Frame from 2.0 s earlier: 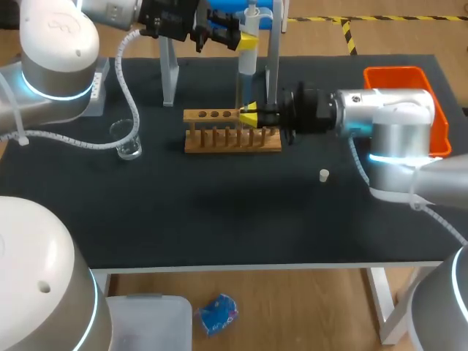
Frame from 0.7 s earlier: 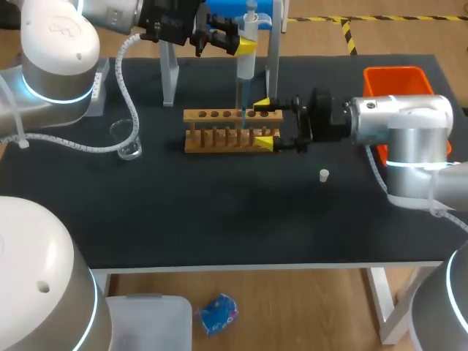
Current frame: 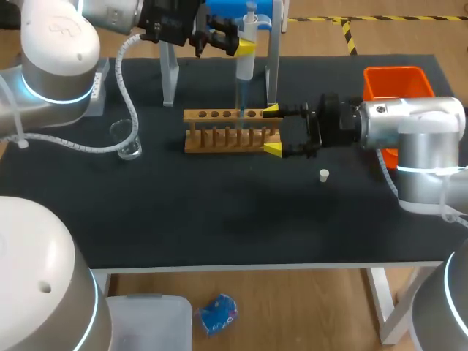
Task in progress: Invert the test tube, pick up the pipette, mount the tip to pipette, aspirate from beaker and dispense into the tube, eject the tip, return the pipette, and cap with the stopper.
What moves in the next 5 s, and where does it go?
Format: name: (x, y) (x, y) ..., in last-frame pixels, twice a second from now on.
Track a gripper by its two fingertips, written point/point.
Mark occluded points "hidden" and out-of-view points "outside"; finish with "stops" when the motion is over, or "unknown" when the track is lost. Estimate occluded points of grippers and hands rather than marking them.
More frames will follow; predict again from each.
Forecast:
white pipette with blue plunger: (247, 45) (180, 33) (157, 39) (135, 45) (117, 50) (117, 50) (117, 50) (117, 50) (117, 50) (117, 52) (117, 59)
translucent blue pipette tip: (243, 110) (181, 93) (161, 99) (141, 104) (125, 109) (125, 109) (125, 109) (125, 109) (125, 109) (125, 110) (127, 116)
robot's left gripper: (255, 38)/(256, 46) (185, 25)/(188, 33) (133, 29)/(135, 38) (122, 44)/(124, 52) (122, 44)/(124, 52) stops
robot's right gripper: (261, 146)/(259, 116) (261, 146)/(260, 116) (261, 146)/(260, 116) (261, 146)/(259, 116) (261, 146)/(260, 116) (250, 149)/(250, 121) (193, 162)/(197, 134) (147, 153)/(155, 126) (139, 156)/(149, 129) stops

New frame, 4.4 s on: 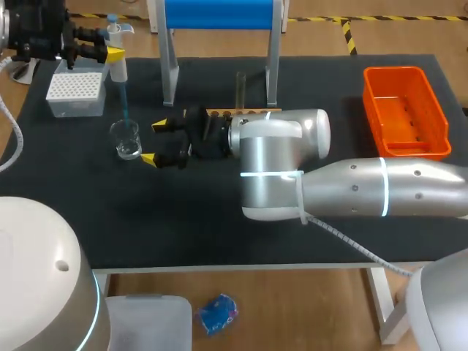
white pipette with blue plunger: (117, 50) (117, 57) (118, 64) (118, 68) (117, 67) (115, 71) (113, 77) stops
translucent blue pipette tip: (125, 109) (126, 115) (128, 120) (129, 123) (129, 123) (127, 126) (126, 129) stops
robot's left gripper: (122, 44)/(124, 52) (121, 45)/(123, 53) (124, 54)/(126, 62) (122, 61)/(124, 68) (122, 60)/(124, 67) (119, 68)/(122, 74) (117, 70)/(120, 76) stops
robot's right gripper: (140, 157)/(150, 130) (140, 157)/(150, 130) (140, 157)/(150, 130) (140, 157)/(150, 130) (140, 157)/(150, 130) (140, 157)/(150, 130) (140, 157)/(150, 130) (140, 157)/(150, 130) (140, 157)/(150, 130) (139, 131)/(150, 102) (144, 80)/(158, 54)

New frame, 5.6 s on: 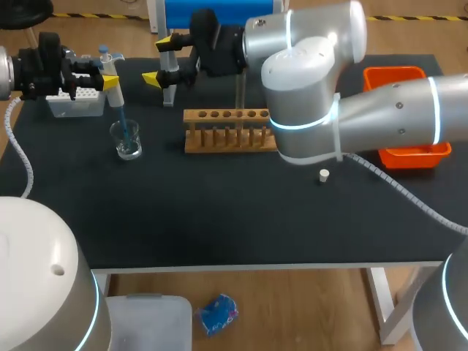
robot's right gripper: (142, 77)/(153, 49) (127, 63)/(134, 39) (114, 45)/(115, 42) (101, 44)/(101, 44) (95, 43)/(95, 43) (97, 45)/(97, 45) (98, 49)/(98, 49) (100, 53)/(100, 53) (102, 56)/(102, 56) (102, 58)/(102, 58) (96, 43)/(98, 37)

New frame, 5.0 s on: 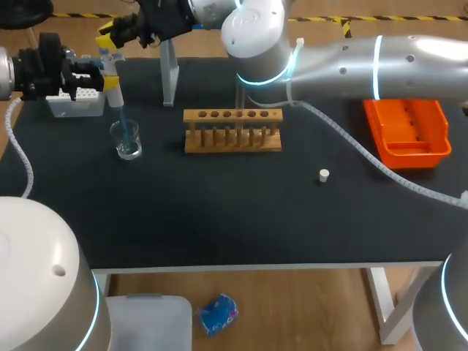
white pipette with blue plunger: (112, 80) (112, 80) (112, 80) (112, 80) (112, 80) (112, 80) (110, 71) (106, 58) (102, 44) (102, 40) (110, 34)
translucent blue pipette tip: (125, 131) (125, 131) (125, 131) (125, 131) (125, 131) (125, 131) (123, 124) (119, 114) (115, 103) (116, 101) (122, 96)
robot's left gripper: (115, 72)/(118, 78) (115, 72)/(118, 78) (115, 72)/(118, 78) (115, 72)/(118, 78) (115, 72)/(118, 78) (115, 72)/(118, 78) (115, 72)/(118, 78) (108, 57)/(111, 64) (106, 36)/(109, 43) (106, 33)/(110, 40) (110, 30)/(113, 37)
robot's right gripper: (96, 43)/(98, 37) (137, 31)/(144, 3) (222, 53)/(226, 24) (281, 75)/(282, 48) (275, 89)/(277, 63) stops

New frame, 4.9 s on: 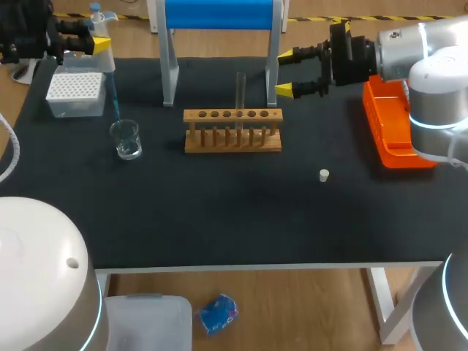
white pipette with blue plunger: (102, 40) (141, 11) (193, 7) (209, 4) (217, 3) (239, 1) (244, 2) (239, 4) stops
translucent blue pipette tip: (116, 101) (150, 78) (196, 68) (211, 61) (218, 55) (239, 49) (244, 52) (240, 59) (238, 57) (241, 56) (241, 59)
robot's left gripper: (106, 33)/(110, 40) outside/(150, 5) outside outside outside outside outside outside outside outside outside

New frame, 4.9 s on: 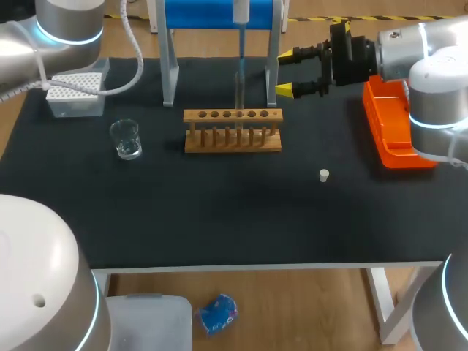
white pipette with blue plunger: (241, 4) (237, 4) (239, 4) (240, 5) (240, 7) (239, 9) (240, 11) (239, 13) stops
translucent blue pipette tip: (242, 59) (236, 59) (240, 59) (242, 61) (240, 67) (240, 71) (240, 72) (241, 74) (241, 77) stops
robot's left gripper: outside outside outside outside outside outside/(248, 1) outside/(249, 4) outside/(248, 6) (243, 2)/(246, 8) (243, 6)/(246, 12) (244, 6)/(246, 12)

